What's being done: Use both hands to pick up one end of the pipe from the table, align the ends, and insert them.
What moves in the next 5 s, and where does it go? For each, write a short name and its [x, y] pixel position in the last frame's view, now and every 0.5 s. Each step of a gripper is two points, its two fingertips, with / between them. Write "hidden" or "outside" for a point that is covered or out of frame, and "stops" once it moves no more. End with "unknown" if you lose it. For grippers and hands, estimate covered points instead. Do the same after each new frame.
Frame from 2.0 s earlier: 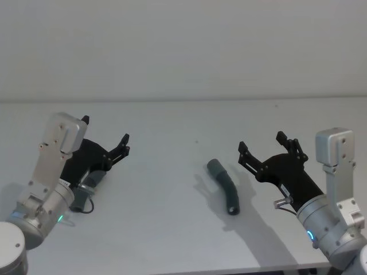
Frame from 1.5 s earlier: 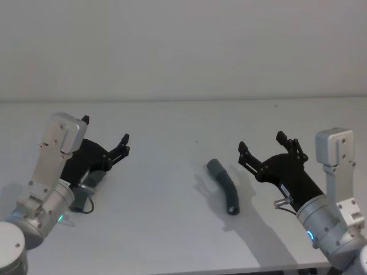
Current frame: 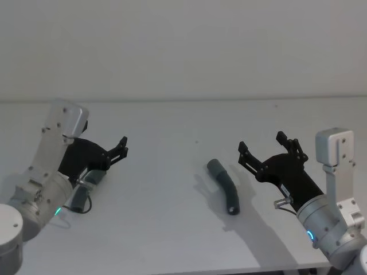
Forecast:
robot's left gripper: [87, 123]/[124, 140] [93, 141]/[126, 162] [94, 156]/[125, 179] [91, 161]/[124, 182] [82, 165]/[118, 183] [68, 167]/[106, 181] [65, 171]/[102, 182] [67, 172]/[103, 182] [70, 173]/[104, 185] [70, 171]/[104, 183] [75, 171]/[108, 183]

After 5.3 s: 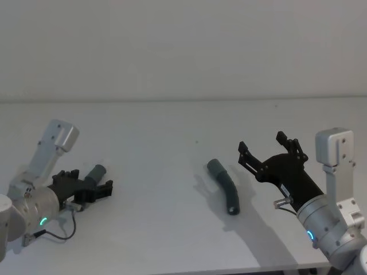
gray hose with white connector: [90, 183] [91, 182] [93, 180] [96, 175] [102, 161] [107, 148] [111, 143] [112, 152] [112, 161] stops
robot's left gripper: [79, 172]/[110, 183] [87, 174]/[105, 181] [91, 176]/[102, 180] [96, 167]/[106, 171] [106, 139]/[115, 146] [115, 129]/[123, 138] [119, 135]/[124, 145] [120, 149]/[122, 160] [122, 157]/[124, 168] stops
robot's right gripper: [241, 144]/[278, 133] [241, 144]/[278, 133] [241, 144]/[278, 133] [241, 144]/[278, 133] [241, 144]/[278, 133] [239, 145]/[276, 134] [223, 161]/[258, 148] [217, 175]/[250, 161] [219, 180]/[250, 164] [216, 182]/[247, 167] [219, 178]/[238, 168]

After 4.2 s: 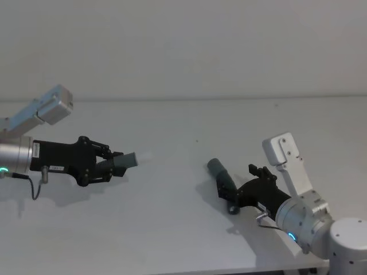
gray hose with white connector: [112, 165] [112, 163] [112, 161] [108, 158] [103, 156] [102, 159] stops
robot's left gripper: [123, 158]/[125, 169] [124, 159]/[125, 170] [123, 155]/[125, 165] [118, 150]/[121, 161] [112, 149]/[115, 159] [111, 152]/[115, 162] stops
robot's right gripper: [218, 182]/[249, 167] [216, 181]/[244, 167] [223, 176]/[235, 169] [230, 173]/[231, 172] [227, 174]/[232, 172] [219, 177]/[237, 168] [214, 180]/[244, 165] [214, 180]/[244, 164] [213, 181]/[243, 166] [214, 185]/[243, 169] [217, 186]/[239, 173]

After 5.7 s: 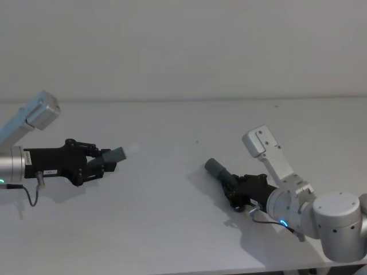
gray hose with white connector: [102, 160] [102, 160] [102, 160] [102, 161] [104, 161] [109, 163] [110, 167] [110, 171] [113, 174] [118, 175] [121, 176]
gray hose with open socket: [229, 182] [229, 177] [227, 156] [224, 133] [221, 119] [220, 129] [216, 145] [212, 160] [208, 169] [205, 174] [205, 176]
robot's left gripper: [111, 154]/[115, 164] [111, 154]/[115, 164] [111, 154]/[115, 164] [111, 154]/[115, 164] [114, 154]/[118, 164] [120, 156]/[122, 167] [121, 161]/[122, 172] [121, 166]/[122, 177] [125, 169]/[126, 180] [130, 170]/[132, 181] [132, 171]/[133, 183]
robot's right gripper: [225, 183]/[232, 179] [225, 180]/[231, 176] [223, 155]/[229, 151] [221, 133]/[226, 127] [218, 121]/[223, 114] [217, 134]/[220, 125] [216, 154]/[218, 145] [210, 166]/[212, 157] [203, 175]/[205, 166] [199, 179]/[200, 170] [200, 178]/[201, 170]

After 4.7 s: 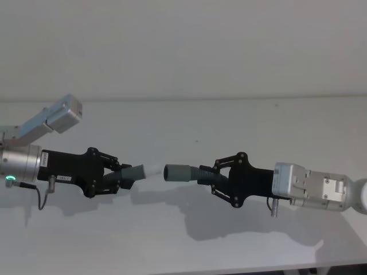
gray hose with white connector: [120, 176] [121, 177] [121, 178] [123, 178] [126, 179] [129, 179] [131, 179] [134, 178] [135, 179] [138, 181] [139, 184]
gray hose with open socket: [204, 176] [206, 176] [207, 177] [207, 177] [207, 176] [208, 176] [211, 177] [212, 177] [212, 176] [212, 176] [210, 179]
robot's left gripper: [132, 171]/[132, 182] [132, 172]/[133, 183] [132, 173]/[133, 184] [135, 173]/[135, 184] [138, 174]/[138, 185] [140, 174]/[141, 186] [142, 174]/[142, 185] [145, 174]/[145, 185] [147, 174]/[147, 186] [149, 176]/[149, 187] [151, 179]/[151, 190]
robot's right gripper: [199, 179]/[200, 170] [201, 178]/[202, 170] [202, 180]/[203, 171] [201, 180]/[202, 172] [201, 179]/[202, 171] [202, 177]/[203, 169] [205, 178]/[206, 170] [207, 179]/[207, 171] [206, 179]/[207, 171] [206, 179]/[207, 171] [205, 182]/[206, 174]

